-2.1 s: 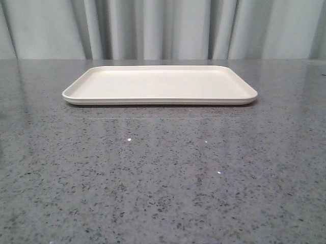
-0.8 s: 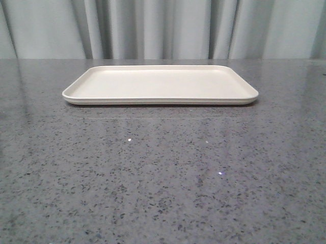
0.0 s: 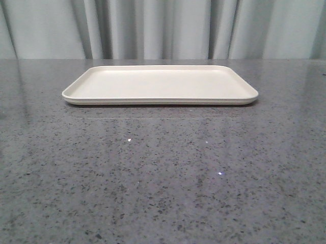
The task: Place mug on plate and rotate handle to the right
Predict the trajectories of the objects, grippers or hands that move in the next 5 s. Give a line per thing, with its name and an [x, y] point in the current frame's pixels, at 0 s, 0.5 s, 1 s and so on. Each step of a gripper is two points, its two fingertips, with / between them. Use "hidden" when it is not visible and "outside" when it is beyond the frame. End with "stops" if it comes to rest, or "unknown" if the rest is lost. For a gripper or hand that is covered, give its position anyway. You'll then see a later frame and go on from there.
white smiley mug with black handle: hidden hidden hidden hidden hidden hidden hidden hidden hidden [62, 29] [126, 45]
robot's left gripper: outside outside outside outside outside outside outside outside outside [39, 21]/[43, 21] [115, 40]/[118, 40]

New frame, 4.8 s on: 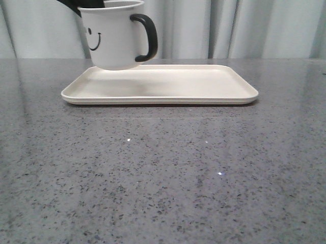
white smiley mug with black handle: [115, 36] [141, 58] [143, 66] [142, 66] stops
robot's left gripper: [95, 30]/[98, 30] [120, 52]/[123, 52] [117, 51]/[127, 52] [111, 41]/[129, 41] outside outside outside stops
robot's right gripper: outside outside outside outside outside outside outside outside [155, 2]/[176, 7] [151, 22]/[169, 27] [158, 26]/[161, 27]

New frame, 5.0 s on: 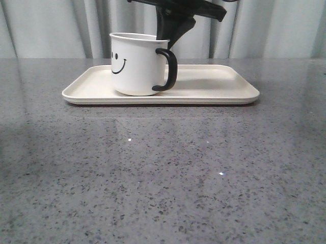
white smiley mug with black handle: [141, 64] [154, 63] [152, 62] [150, 60] [144, 65] stops
robot's right gripper: [158, 26]/[161, 27] [162, 16]/[165, 16] [152, 15]/[153, 14] [150, 12]/[152, 11] [143, 7]/[152, 2] outside outside outside stops

